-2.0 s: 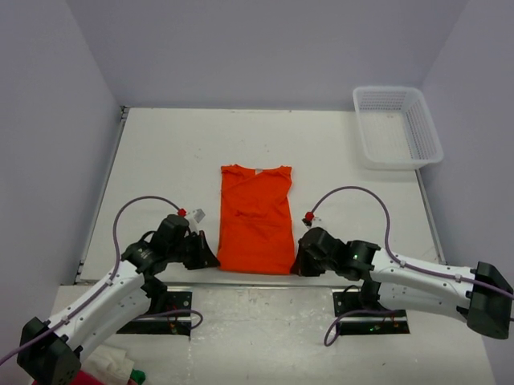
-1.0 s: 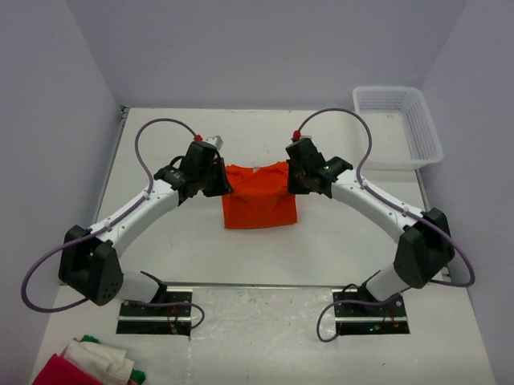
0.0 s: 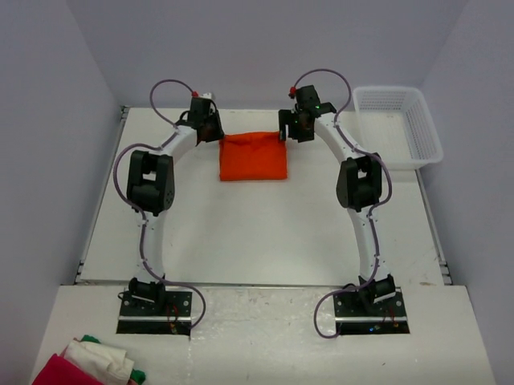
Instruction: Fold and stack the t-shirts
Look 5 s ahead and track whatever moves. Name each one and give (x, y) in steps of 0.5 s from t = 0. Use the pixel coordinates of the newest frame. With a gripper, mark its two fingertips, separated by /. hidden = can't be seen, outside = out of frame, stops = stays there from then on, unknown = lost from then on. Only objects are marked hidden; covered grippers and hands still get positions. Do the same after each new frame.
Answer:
orange t-shirt: (253, 157) (253, 157) (253, 157) (252, 169) (251, 191) (248, 213) (245, 225) stops
robot's left gripper: (220, 138)/(224, 137) (207, 134)/(215, 133) (250, 151)/(250, 151) (245, 162)/(245, 162) (241, 188)/(241, 188) (240, 220)/(240, 220) (231, 222)/(231, 222) (237, 205)/(237, 205) (224, 205)/(224, 205) (213, 205)/(213, 205) (212, 202)/(212, 202)
robot's right gripper: (279, 142)/(297, 141) (287, 143)/(298, 142) (269, 148)/(269, 148) (266, 170)/(266, 170) (274, 199)/(274, 199) (273, 245)/(273, 245) (276, 224)/(276, 224) (258, 208)/(258, 208) (272, 199)/(272, 199) (272, 201)/(272, 201) (276, 203)/(276, 203)

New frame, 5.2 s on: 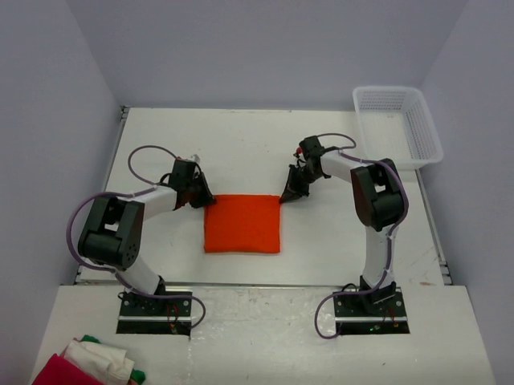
orange t-shirt: (243, 224) (243, 222) (243, 222) (243, 222) (243, 222) (247, 223) (263, 224) (268, 221) (266, 215) (256, 205) (228, 189)
robot's left gripper: (214, 201)/(214, 201) (220, 197)/(220, 197) (199, 170)/(220, 166) (189, 198)/(209, 195) (197, 218)/(217, 214) (214, 229)/(230, 223) (231, 235)/(243, 228) (232, 226)/(246, 218) (241, 217)/(244, 215) (244, 206)/(244, 206) (190, 180)/(190, 180)
robot's right gripper: (282, 202)/(282, 202) (296, 199)/(296, 199) (294, 185)/(304, 187) (285, 205)/(298, 203) (297, 209)/(309, 204) (300, 214)/(312, 208) (304, 217)/(317, 211) (305, 219)/(317, 214) (305, 222)/(317, 217) (305, 224)/(317, 220) (303, 227)/(315, 223)

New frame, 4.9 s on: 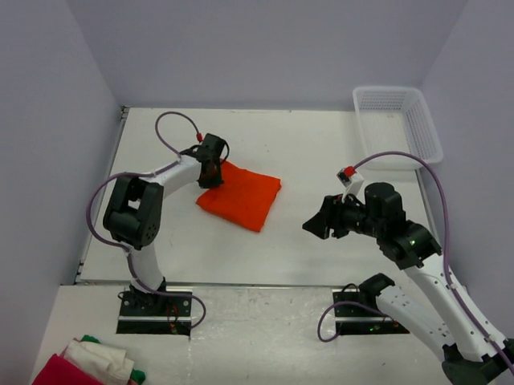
orange t-shirt: (240, 195) (199, 173) (172, 151) (166, 145) (163, 141) (161, 138) (160, 134) (162, 132) (159, 130) stops
robot's left gripper: (213, 186)/(213, 186) (169, 164)/(169, 164) (145, 137)/(145, 137) (140, 140)/(140, 140) (136, 138)/(136, 138) (133, 135)/(133, 135) (138, 133)/(138, 133) (139, 132)/(139, 132) (135, 134)/(135, 134) (124, 139)/(134, 130) (125, 131)/(143, 121)
robot's right gripper: (304, 225)/(316, 221) (303, 228)/(316, 224) (299, 228)/(318, 224) (300, 227)/(320, 222) (300, 226)/(321, 222) (300, 226)/(320, 223) (297, 227)/(319, 225) (296, 227)/(318, 225) (296, 228)/(318, 226) (296, 229)/(318, 226) (294, 231)/(315, 229)

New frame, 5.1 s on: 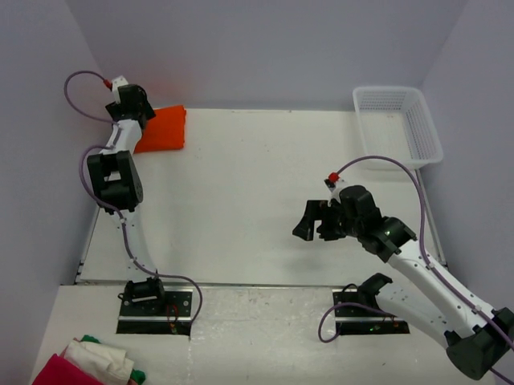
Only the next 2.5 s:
robot's left gripper: (125, 124)/(144, 114) (138, 109)/(138, 109) (140, 133)/(140, 133) (131, 140)/(131, 140) (124, 143)/(124, 143) (123, 145)/(127, 142)

